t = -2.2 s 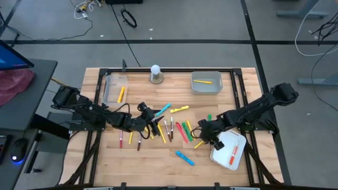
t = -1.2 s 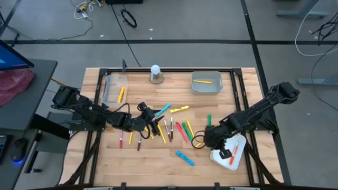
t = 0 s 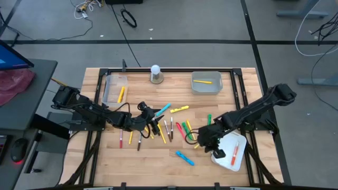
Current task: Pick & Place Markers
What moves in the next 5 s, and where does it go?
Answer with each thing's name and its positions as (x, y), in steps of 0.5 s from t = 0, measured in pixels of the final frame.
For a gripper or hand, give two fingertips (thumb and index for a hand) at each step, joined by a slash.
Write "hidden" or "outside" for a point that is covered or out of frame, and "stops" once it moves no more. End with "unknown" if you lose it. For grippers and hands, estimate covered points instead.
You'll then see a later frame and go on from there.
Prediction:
thin yellow marker: (202, 142) (202, 142) (202, 142) (202, 142) (202, 142) (202, 139) (202, 137) (202, 126) (207, 109) (211, 105) (209, 105)
robot's right gripper: (207, 153)/(207, 153) (220, 159)/(220, 159) (204, 144)/(204, 144) (203, 142)/(200, 137) (205, 141)/(203, 137) (203, 137)/(203, 137) (204, 137)/(203, 136) (205, 133)/(205, 132) (213, 108)/(213, 107) (216, 109)/(216, 108) (208, 103)/(208, 102)

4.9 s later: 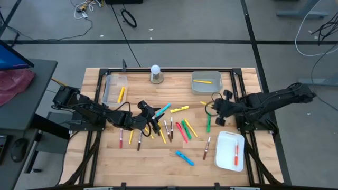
thin yellow marker: (209, 105) hidden hidden hidden (206, 87) stops
robot's right gripper: (212, 107)/(212, 106) (208, 84)/(208, 83) (209, 85)/(209, 84) (208, 83)/(209, 77) (202, 127)/(202, 121) (210, 155)/(206, 148) (209, 147)/(204, 143) (204, 142)/(204, 142) (210, 149)/(209, 148) (232, 144)/(231, 143) (230, 149)/(228, 148)

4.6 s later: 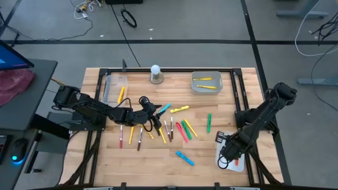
yellow highlighter: (180, 109) (180, 109) (180, 109) (180, 109) (180, 109) (180, 109) (180, 109) (180, 111) (181, 114) (184, 114) (185, 115)
robot's left gripper: (162, 106)/(165, 111) (162, 106)/(165, 111) (162, 106)/(165, 111) (162, 106)/(165, 111) (162, 106)/(165, 111) (162, 106)/(165, 111) (162, 106)/(165, 111) (162, 106)/(165, 111) (162, 107)/(165, 112) (172, 110)/(174, 119) (179, 109)/(180, 118)
robot's right gripper: (231, 144)/(230, 144) (231, 149)/(229, 149) (232, 150)/(228, 149) (210, 148)/(208, 144) (188, 130)/(187, 127) (183, 112)/(184, 104) (179, 113)/(181, 106) (184, 111)/(185, 109) (186, 116)/(186, 115) (187, 118)/(187, 117) (187, 119)/(187, 117)

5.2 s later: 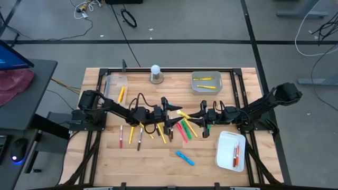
yellow highlighter: (185, 115) (185, 116) (167, 101) (134, 94) (115, 91) (115, 93) (115, 94) (117, 94) stops
human hand: outside (2, 165)/(6, 167) (1, 166)/(5, 167) (3, 177)/(9, 176) (5, 183)/(11, 182) outside outside outside outside outside outside
robot's left gripper: (182, 108)/(184, 117) (185, 113)/(185, 116) (170, 97)/(171, 100) (122, 77)/(124, 78) (116, 83)/(118, 84) (116, 88)/(119, 88) (116, 89)/(118, 90) (115, 89)/(119, 91) (118, 82)/(123, 84) (142, 90)/(144, 95) (154, 109)/(155, 115)
robot's right gripper: (187, 119)/(187, 117) (187, 120)/(187, 117) (187, 118)/(188, 111) (187, 117)/(188, 111) (187, 117)/(188, 111) (187, 117)/(188, 111) (187, 117)/(188, 112) (187, 117)/(188, 112) (187, 117)/(188, 112) (187, 120)/(188, 114) (194, 119)/(194, 111)

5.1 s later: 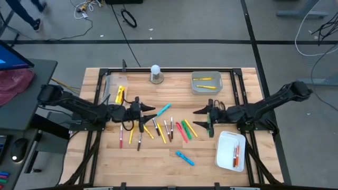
dark brown and white marker: (172, 128) (172, 128) (172, 128) hidden hidden hidden hidden (182, 128) (218, 147) (233, 158) hidden
robot's right gripper: (193, 122)/(193, 113) (193, 133)/(194, 126) (181, 136)/(182, 128) (170, 126)/(174, 120) (170, 127)/(174, 122) (172, 127)/(174, 124) (173, 125)/(173, 125) (178, 125)/(179, 125) (218, 148)/(218, 147) (230, 154)/(231, 153) (228, 150)/(229, 150)

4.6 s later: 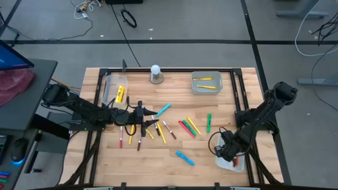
green highlighter: (209, 123) (209, 123) (209, 123) (209, 123) hidden (209, 123) (204, 121) (198, 120) (190, 119) (185, 121) (182, 124)
brown and white marker: (170, 130) (172, 128) (175, 126) (177, 124) stops
robot's left gripper: (158, 114)/(159, 120) (158, 114)/(159, 120) (158, 114)/(159, 120) (158, 113)/(159, 120) (158, 113)/(159, 120) (158, 113)/(159, 120) (158, 113)/(159, 119) (158, 113)/(159, 119) (158, 113)/(159, 119) (162, 115)/(163, 122) (183, 123)/(182, 130)
robot's right gripper: (228, 153)/(229, 153) (228, 150)/(230, 149) (225, 148)/(230, 145) (201, 127)/(205, 122) (203, 118)/(209, 114) (205, 123)/(212, 121) (209, 122)/(211, 121) (208, 121)/(210, 120) (186, 121)/(187, 119) (185, 126)/(185, 124) (182, 126)/(182, 124)

